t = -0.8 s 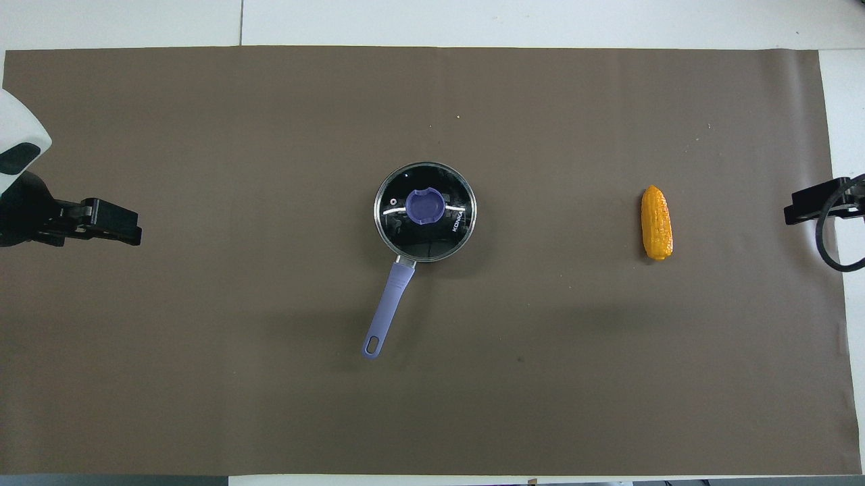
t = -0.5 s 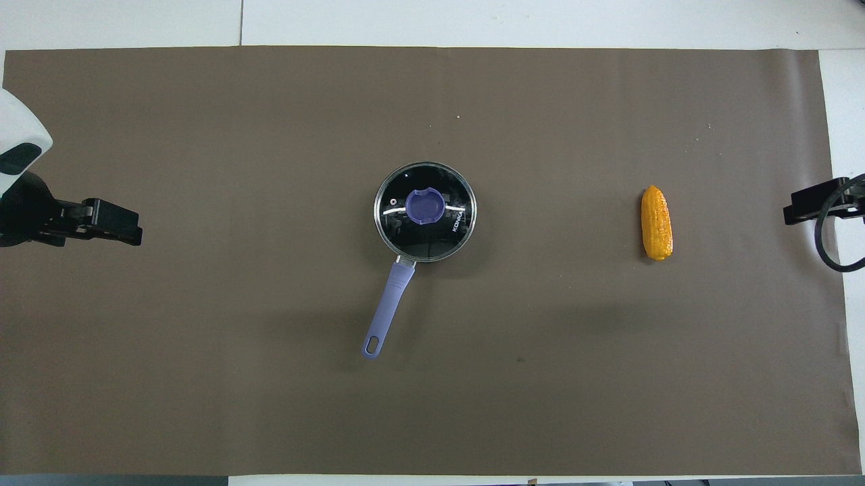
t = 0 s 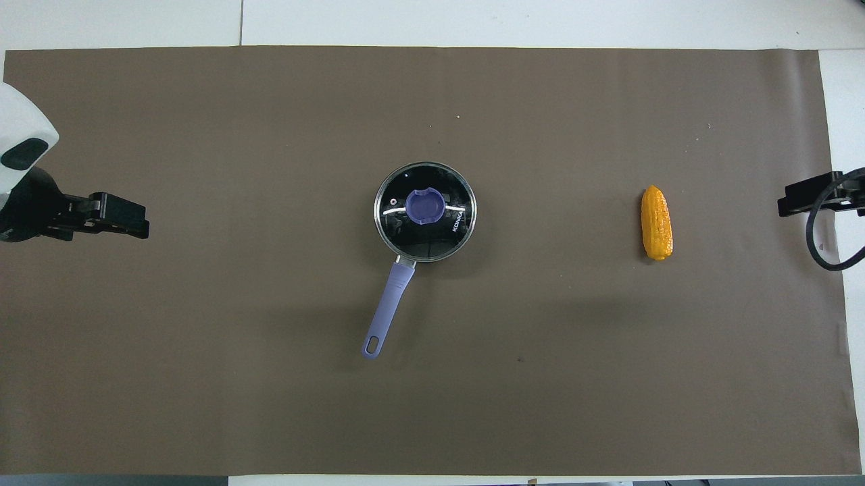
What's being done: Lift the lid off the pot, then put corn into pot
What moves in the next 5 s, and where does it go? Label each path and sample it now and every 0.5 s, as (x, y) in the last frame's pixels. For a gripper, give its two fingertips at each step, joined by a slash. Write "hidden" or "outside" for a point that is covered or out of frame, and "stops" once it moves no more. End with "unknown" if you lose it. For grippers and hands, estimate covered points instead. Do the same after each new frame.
glass lid with purple knob: (426, 212) (426, 212) (426, 212) (426, 212) (426, 212) (426, 212) (424, 212) (423, 212) (423, 211) (385, 203) (253, 187)
yellow corn cob: (657, 223) (657, 223) (657, 223) (657, 222) (655, 217) (644, 214) (636, 214) (632, 216) (622, 217) (608, 218) (572, 216)
robot's left gripper: (152, 225)/(80, 228) (345, 190)/(281, 199) (434, 187)/(378, 195) (448, 194)/(393, 199) (448, 198)/(394, 201) (449, 198)/(396, 201) (444, 199)/(401, 201) (442, 198)/(404, 200) (441, 198)/(404, 201) (425, 196)/(384, 200) (260, 156)/(215, 162)
robot's right gripper: (854, 205)/(780, 206) (738, 210)/(681, 212) (693, 220)/(644, 224) (674, 225)/(642, 227) (666, 221)/(645, 223) (657, 216)/(635, 219) (647, 218)/(625, 221) (646, 218)/(625, 221) (634, 220)/(612, 223) (620, 221)/(599, 225) (602, 224)/(580, 226)

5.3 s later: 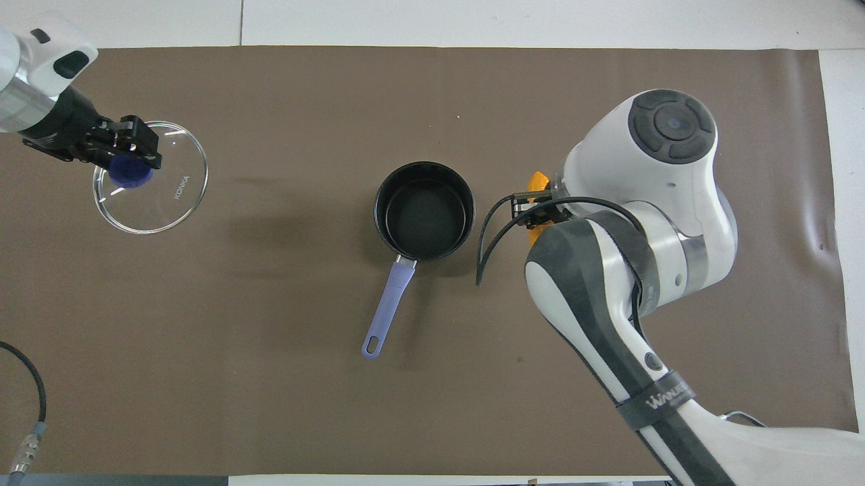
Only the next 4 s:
glass lid with purple knob: (150, 177) (138, 206) (156, 226) (163, 233) stops
yellow corn cob: (542, 213) (464, 211) (420, 217) stops
robot's left gripper: (155, 161)/(113, 164) (147, 205)/(111, 205) (160, 217)/(126, 216) (166, 223)/(132, 222) (168, 224)/(133, 224) (150, 201)/(97, 201) (128, 208)/(61, 210) (123, 236)/(56, 238) (121, 227)/(50, 229)
robot's right gripper: (556, 222)/(533, 223) (445, 219)/(424, 219) (431, 224)/(411, 224) (439, 222)/(411, 222) (559, 176)/(498, 173) (785, 195)/(709, 189) (842, 213)/(769, 209) (847, 219)/(772, 218) (847, 217)/(771, 217)

